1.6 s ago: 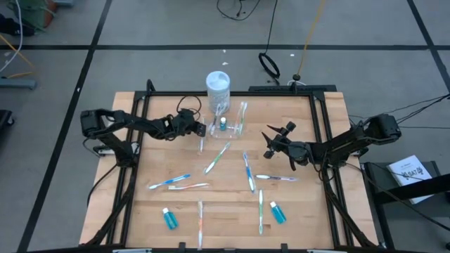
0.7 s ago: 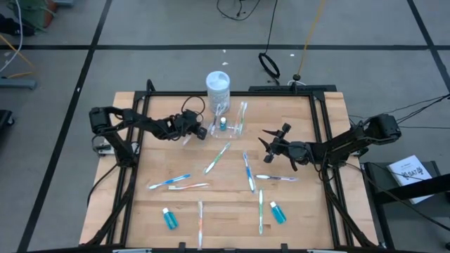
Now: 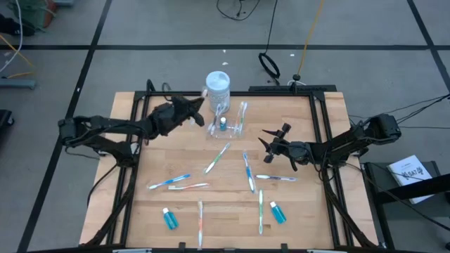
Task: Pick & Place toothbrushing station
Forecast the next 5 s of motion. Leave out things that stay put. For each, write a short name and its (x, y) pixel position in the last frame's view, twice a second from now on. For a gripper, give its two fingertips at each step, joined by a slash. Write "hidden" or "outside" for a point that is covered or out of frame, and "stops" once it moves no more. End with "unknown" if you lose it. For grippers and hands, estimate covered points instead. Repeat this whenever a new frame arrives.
white and lilac toothbrush: (198, 106) (208, 113) (216, 118) stops
robot's left gripper: (204, 98)/(204, 99) (214, 101)/(214, 101) (218, 113)/(219, 114) (215, 114)/(216, 114) (216, 113)/(216, 114) (214, 110)/(219, 116) (208, 110)/(213, 117) stops
robot's right gripper: (258, 137)/(262, 131) (258, 137)/(262, 131) (258, 137)/(262, 131) (258, 137)/(262, 131) (258, 137)/(262, 131) (258, 137)/(262, 131) (258, 132)/(262, 126) (248, 144)/(250, 137) (242, 160)/(242, 152) (259, 174)/(259, 167) (280, 182)/(281, 177)

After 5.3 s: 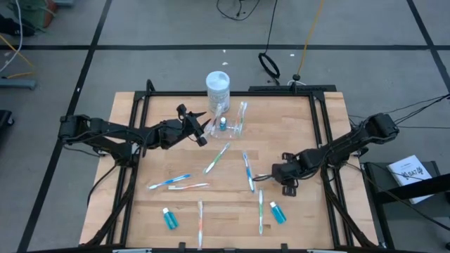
purple and white toothbrush: (276, 177) (272, 155) (262, 129) (254, 114) (248, 116) (242, 121) stops
robot's left gripper: (207, 112)/(211, 119) (207, 112)/(211, 118) (206, 112)/(210, 118) (206, 112)/(210, 118) (207, 113)/(211, 119) (208, 114)/(212, 120) (208, 114)/(212, 120) (208, 114)/(212, 120) (211, 120)/(215, 126) (211, 126)/(214, 132) (210, 144)/(209, 152)
robot's right gripper: (281, 177)/(281, 172) (272, 159)/(272, 158) (265, 125)/(265, 124) (256, 111)/(256, 111) (253, 113)/(253, 113) (244, 120)/(243, 120) (243, 121)/(240, 120) (248, 113)/(247, 110) (253, 106)/(255, 102) (268, 100)/(273, 95) (272, 101)/(277, 96)

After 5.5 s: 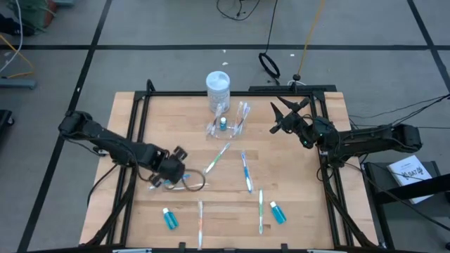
light blue and white toothbrush: (169, 181) (169, 181) (174, 180) (176, 180) (175, 180) (178, 176) (196, 160) (219, 144) (221, 136) (223, 138) (222, 134)
robot's left gripper: (179, 166)/(175, 171) (181, 179)/(175, 182) (185, 175)/(179, 178) (198, 163)/(195, 170) (175, 175)/(176, 181) (174, 178)/(174, 183) (204, 155)/(204, 155) (219, 142)/(219, 143) (222, 134)/(222, 134) (223, 136)/(223, 136) (222, 132)/(221, 132)
robot's right gripper: (272, 102)/(277, 96) (272, 102)/(277, 96) (271, 102)/(277, 97) (271, 102)/(277, 97) (271, 102)/(276, 97) (271, 102)/(276, 97) (259, 121)/(262, 114) (243, 133)/(243, 125) (229, 139)/(229, 133) stops

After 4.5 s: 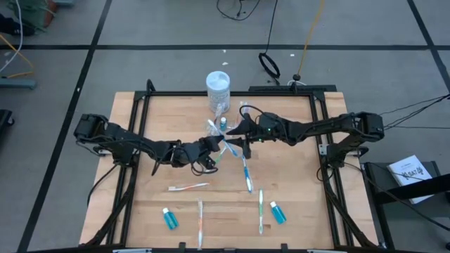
light blue and white toothbrush: (223, 138) (222, 134) (222, 133) (223, 133) (224, 131) (225, 127) (226, 123) (226, 124) (226, 125) (219, 123) (211, 121)
robot's left gripper: (223, 136)/(223, 136) (222, 132)/(221, 132) (225, 133)/(224, 132) (225, 133)/(224, 133) (226, 134)/(224, 134) (225, 133)/(224, 139) (209, 113)/(214, 121) (218, 118)/(220, 127) (226, 119)/(228, 128) (227, 123)/(227, 124) (214, 118)/(214, 119)
robot's right gripper: (226, 139)/(226, 133) (226, 138)/(226, 132) (226, 139)/(226, 135) (226, 138)/(226, 137) (227, 135)/(227, 133) (229, 125)/(229, 124) (229, 125)/(229, 124) (228, 125)/(228, 124) (228, 128)/(228, 127) (228, 129)/(228, 126) (230, 135)/(231, 128)

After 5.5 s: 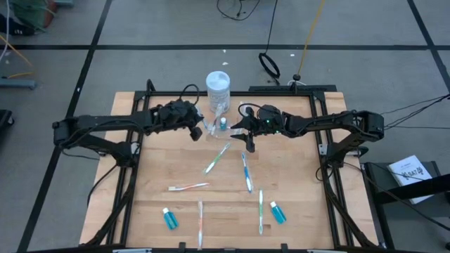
light blue and white toothbrush: (202, 118) (209, 120) stops
blue and white toothbrush: (247, 172) (247, 172) (247, 172) (247, 172) (247, 172) (246, 175) (245, 177) (243, 179) stops
robot's right gripper: (231, 135)/(231, 128) (231, 135)/(231, 128) (231, 135)/(231, 128) (231, 135)/(231, 128) (243, 144)/(244, 138) (249, 156)/(250, 151) (242, 166)/(243, 161) (236, 170)/(236, 170) (232, 171)/(232, 169) (233, 173)/(233, 166) (232, 173)/(232, 170)

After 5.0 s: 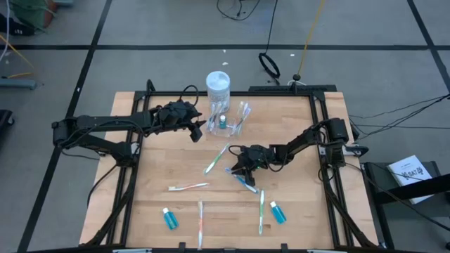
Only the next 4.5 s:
blue and white toothbrush: (243, 181) (240, 163) (235, 119) (235, 114) (236, 121) (237, 120) stops
robot's right gripper: (232, 173)/(232, 170) (230, 156)/(230, 156) (236, 109)/(236, 109) (235, 103)/(235, 103) (234, 116)/(234, 116) (240, 115)/(240, 115) (240, 115)/(243, 111) (247, 113)/(251, 109) (242, 118)/(245, 113) (240, 126)/(244, 118)

